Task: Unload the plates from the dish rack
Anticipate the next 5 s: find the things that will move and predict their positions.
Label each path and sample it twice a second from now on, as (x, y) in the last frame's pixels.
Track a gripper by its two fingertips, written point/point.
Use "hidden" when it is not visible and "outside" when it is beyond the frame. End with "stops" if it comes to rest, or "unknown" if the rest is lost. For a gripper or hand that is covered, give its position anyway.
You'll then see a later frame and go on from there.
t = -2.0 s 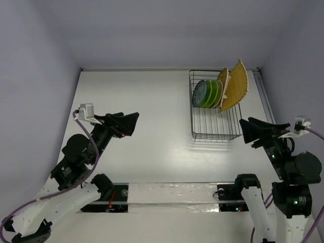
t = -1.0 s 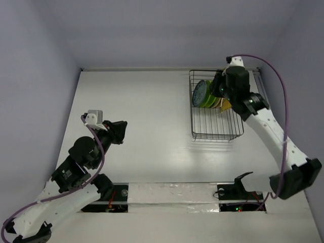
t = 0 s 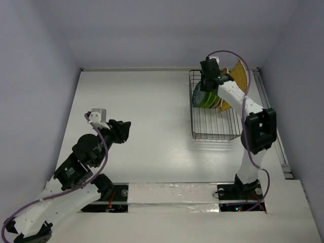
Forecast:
blue patterned plate: (199, 93) (200, 93) (201, 80) (164, 82) (144, 135) (144, 145) stops
green plate: (205, 94) (205, 94) (205, 94) (205, 94) (205, 94) (205, 94) (205, 94) (205, 94) (205, 94) (207, 91) (211, 85)
left gripper: (121, 121)/(131, 123) (120, 120)/(129, 121) (119, 119)/(128, 120) (117, 118)/(125, 119) stops
right gripper: (201, 90)/(208, 90) (202, 91)/(206, 91) (207, 82)/(210, 82) (177, 81)/(178, 78) (153, 129)/(155, 127) (155, 139)/(156, 138) (162, 132)/(159, 129) (208, 94)/(213, 96) (209, 91)/(215, 92) (210, 90)/(214, 91) (215, 85)/(218, 86)

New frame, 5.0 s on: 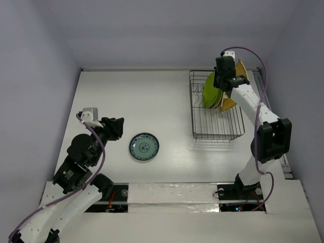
green plate: (212, 86) (187, 93) (150, 128) (143, 140) (143, 144) stops
green plate: (211, 94) (211, 94) (211, 94) (211, 94) (211, 94) (211, 94) (211, 94) (211, 94) (211, 88) (211, 72) (151, 125)
right gripper: (214, 86)/(217, 87) (197, 94)/(199, 93) (161, 122)/(162, 120) (153, 133)/(155, 132) (163, 127)/(166, 125) (190, 104)/(194, 103) (208, 93)/(213, 94) (211, 94)/(215, 94) (214, 90)/(217, 90) (220, 82)/(222, 80) (161, 120)/(163, 119)

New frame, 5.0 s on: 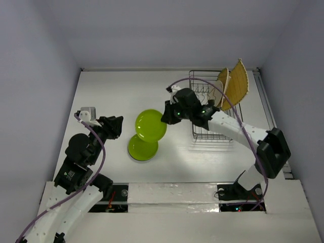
green plate: (151, 126) (142, 139) (142, 144) stops
small rounded bamboo plate: (223, 88) (223, 88) (223, 88) (223, 88) (223, 88) (223, 88) (223, 88) (224, 88) (234, 75) (214, 72) (164, 73)
right gripper: (161, 120)/(163, 119) (151, 134)/(153, 132) (151, 138)/(153, 137) (160, 133)/(155, 129) (199, 95)/(205, 96) (220, 78)/(228, 79) (218, 82)/(227, 82) (221, 82)/(226, 82) (231, 76)/(234, 76) (214, 73)/(217, 73) (175, 70)/(176, 68)

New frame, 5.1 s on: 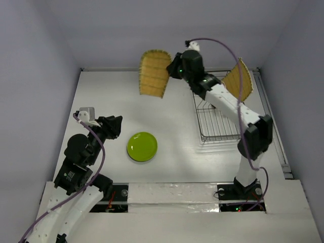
cream plate with dark patch: (218, 94) (218, 94) (218, 94) (218, 94) (218, 94) (218, 94) (218, 94) (223, 84) (215, 79) (164, 114) (142, 139)
small rounded bamboo plate: (154, 73) (128, 98) (125, 102) (126, 105) stops
right gripper: (167, 70)/(168, 67) (139, 94)/(140, 92) (137, 98)/(136, 96) (147, 95)/(146, 91) (164, 87)/(162, 80) (219, 85)/(225, 87) (220, 93)/(226, 94) (225, 86)/(229, 87) (220, 83)/(222, 84) (177, 112)/(178, 109) (154, 134)/(156, 132)

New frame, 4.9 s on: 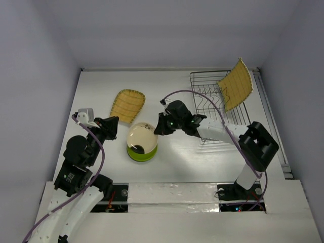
cream plate with dark patch: (142, 138) (143, 142) (142, 145) stops
large square bamboo plate: (236, 85) (236, 85) (236, 85) (236, 85) (236, 85) (236, 85) (236, 83) (241, 73) (234, 55) (162, 76) (128, 88)
right gripper: (154, 134)/(155, 132) (154, 137)/(156, 135) (161, 133)/(158, 130) (221, 88)/(225, 89) (252, 74)/(260, 78) (246, 77)/(255, 81) (247, 76)/(250, 77) (250, 65)/(253, 67) (245, 48)/(248, 51) (175, 66)/(177, 67) (142, 77)/(144, 79)

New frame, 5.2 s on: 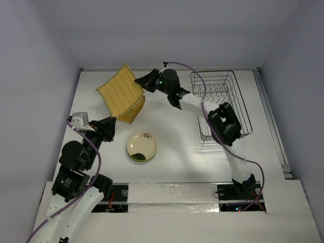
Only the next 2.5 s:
large square bamboo plate: (120, 91) (123, 98) (126, 102) stops
left gripper: (111, 117)/(116, 118) (111, 117)/(117, 118) (111, 117)/(117, 118) (110, 117)/(119, 118) (107, 117)/(125, 118) (106, 115)/(125, 116)
right gripper: (135, 80)/(136, 82) (137, 88)/(138, 90) (139, 93)/(146, 98) (150, 92)/(157, 99) (172, 86)/(174, 88) (239, 105)/(252, 105)

